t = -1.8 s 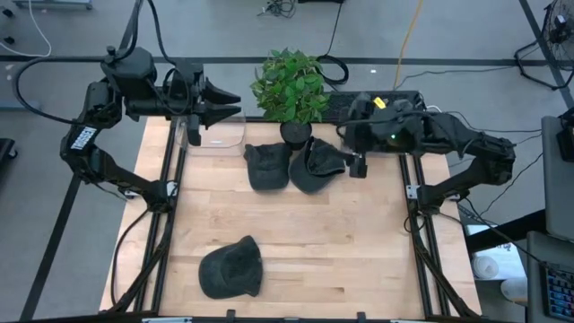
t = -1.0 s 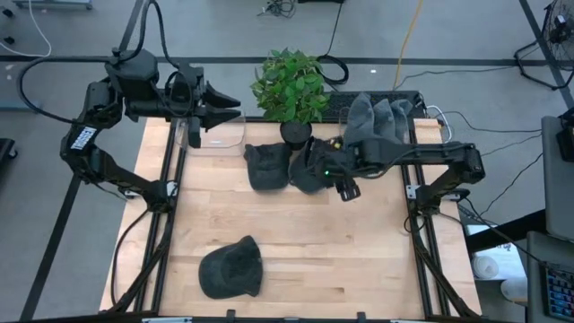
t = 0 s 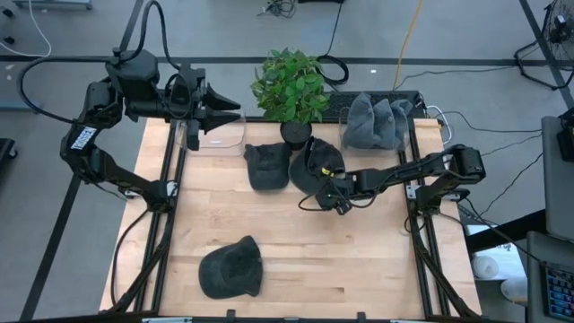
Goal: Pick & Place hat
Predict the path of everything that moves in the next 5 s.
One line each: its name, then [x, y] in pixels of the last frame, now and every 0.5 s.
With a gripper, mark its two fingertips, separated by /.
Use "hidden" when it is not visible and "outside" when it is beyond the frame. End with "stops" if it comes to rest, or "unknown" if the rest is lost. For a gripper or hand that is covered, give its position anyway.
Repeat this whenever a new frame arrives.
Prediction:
dark gray baseball cap: [317, 165] [317, 165] [315, 165] [319, 160] [314, 168] [308, 165] [335, 128] [337, 109] [324, 79] [314, 59] [300, 57]
robot's left gripper: [240, 107]/[240, 116] [240, 107]/[240, 117] [240, 107]/[240, 117] [240, 107]/[240, 116] [240, 106]/[240, 116] [241, 103]/[240, 111] [239, 89]/[238, 95] [239, 81]/[237, 86] [232, 73]/[226, 79] [237, 75]/[225, 86] [248, 73]/[236, 87]
robot's right gripper: [324, 193]/[317, 180] [320, 185]/[313, 174] [313, 186]/[313, 186] [320, 182]/[320, 182] [317, 180]/[317, 180] [332, 174]/[332, 174] [371, 149]/[371, 149] [381, 131]/[381, 131] [374, 107]/[374, 107] [371, 88]/[371, 88] [351, 84]/[351, 84]

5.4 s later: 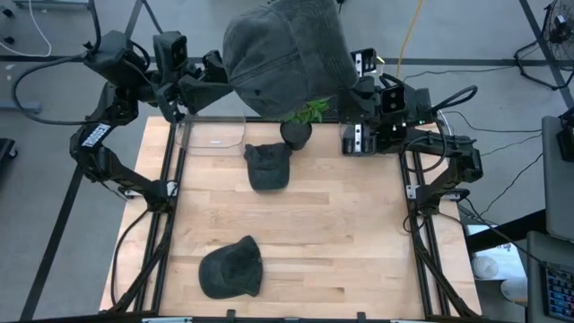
dark gray baseball cap: [290, 55] [285, 55] [271, 66] [220, 92] [219, 101] [215, 106] [205, 108] [200, 105] [194, 100] [192, 108] [191, 115]
robot's left gripper: [245, 75]/[233, 88] [247, 83]/[242, 88] [244, 84]/[242, 87] [196, 64]/[193, 67] [210, 76]/[209, 78] [213, 93]/[213, 96] [200, 101]/[200, 104] [190, 91]/[191, 95] [185, 85]/[187, 87] [181, 99]/[183, 101] [183, 101]/[185, 102]
robot's right gripper: [346, 85]/[346, 85] [345, 84]/[345, 84] [320, 94]/[319, 88] [318, 103]/[316, 90] [320, 136]/[317, 123] [319, 149]/[316, 138] [319, 150]/[316, 139] [319, 151]/[316, 139] [319, 154]/[317, 142] stops

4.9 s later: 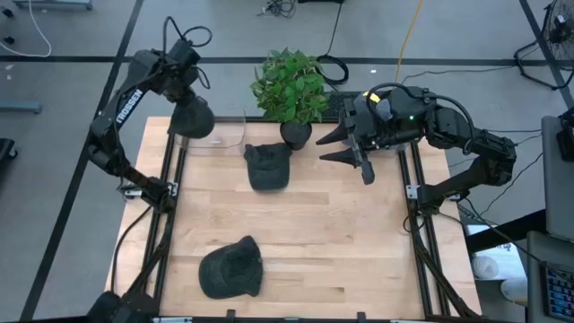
dark gray baseball cap: [191, 114] [193, 118] [194, 122] stops
robot's left gripper: [183, 100]/[185, 102] [180, 104]/[183, 105] [182, 108]/[185, 109] [187, 113]/[190, 115] [186, 104]/[200, 110] [198, 81]/[211, 87] [217, 56]/[223, 65] [221, 92]/[222, 108] [222, 130]/[222, 144] [217, 175]/[220, 183] [218, 212]/[225, 220]

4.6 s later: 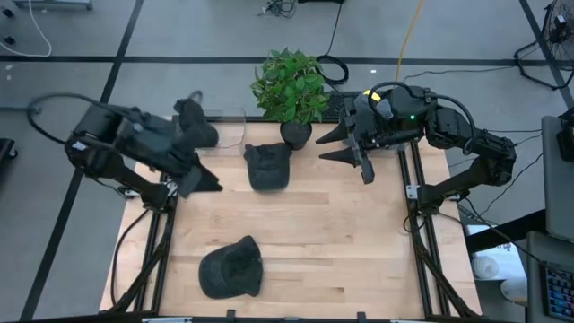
dark gray baseball cap: [231, 268] [231, 268] [231, 268] [232, 269] [232, 269] [236, 266] [240, 249] [249, 216] [264, 188] [273, 162] [262, 134]
robot's left gripper: [219, 182]/[222, 190] [217, 219]/[225, 227] [221, 237]/[231, 244] [232, 240]/[241, 248] [237, 243]/[246, 251] [243, 245]/[243, 246] [249, 232]/[249, 232] [248, 199]/[248, 199] [254, 171]/[254, 171] [253, 143]/[253, 143] [239, 114]/[239, 114]
robot's right gripper: [320, 155]/[317, 143] [322, 170]/[318, 157] [325, 180]/[320, 165] [325, 180]/[320, 165] [326, 181]/[321, 167] [326, 181]/[321, 167] [340, 187]/[333, 173] [329, 169]/[324, 153] [323, 168]/[315, 141] [321, 150]/[317, 120] [318, 128]/[322, 100]

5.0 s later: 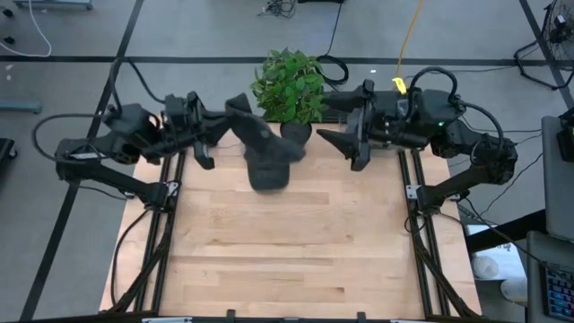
dark gray baseball cap: [262, 134] [277, 124] [292, 115] [294, 110] [295, 112] [302, 135] [314, 169] [302, 176] [293, 178] [288, 179] [282, 176]
robot's left gripper: [239, 114]/[239, 114] [256, 99]/[256, 100] [274, 92]/[274, 93] [273, 86]/[274, 86] [271, 86]/[271, 86] [263, 104]/[266, 117] [262, 112]/[260, 138] [263, 128]/[259, 151] [282, 153]/[277, 174] [289, 164]/[283, 179] [286, 168]/[286, 168]
robot's right gripper: [318, 128]/[322, 100] [310, 114]/[318, 88] [300, 115]/[307, 92] [298, 113]/[303, 96] [300, 104]/[300, 104] [317, 118]/[317, 117] [318, 151]/[318, 151] [299, 164]/[299, 163] [288, 170]/[288, 170] stops

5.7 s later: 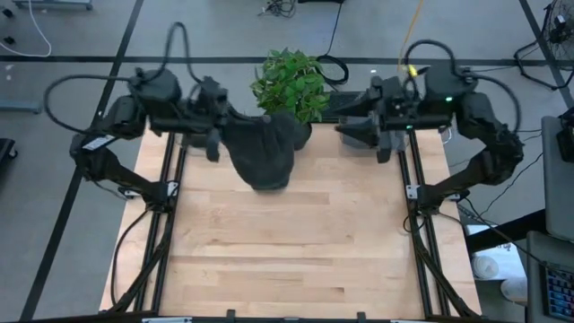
dark gray baseball cap: [263, 145] [238, 117] [214, 92] [199, 81] [200, 88] [210, 105] [213, 118] [211, 122] [208, 122] stops
robot's left gripper: [263, 127]/[263, 128] [231, 86]/[231, 86] [212, 63]/[212, 63] [201, 48]/[201, 49] [207, 60]/[207, 60] [210, 83]/[210, 83] [209, 98]/[210, 98] [207, 106]/[207, 106] [200, 100]/[209, 103] [198, 104]/[213, 110] [198, 102]/[212, 110]

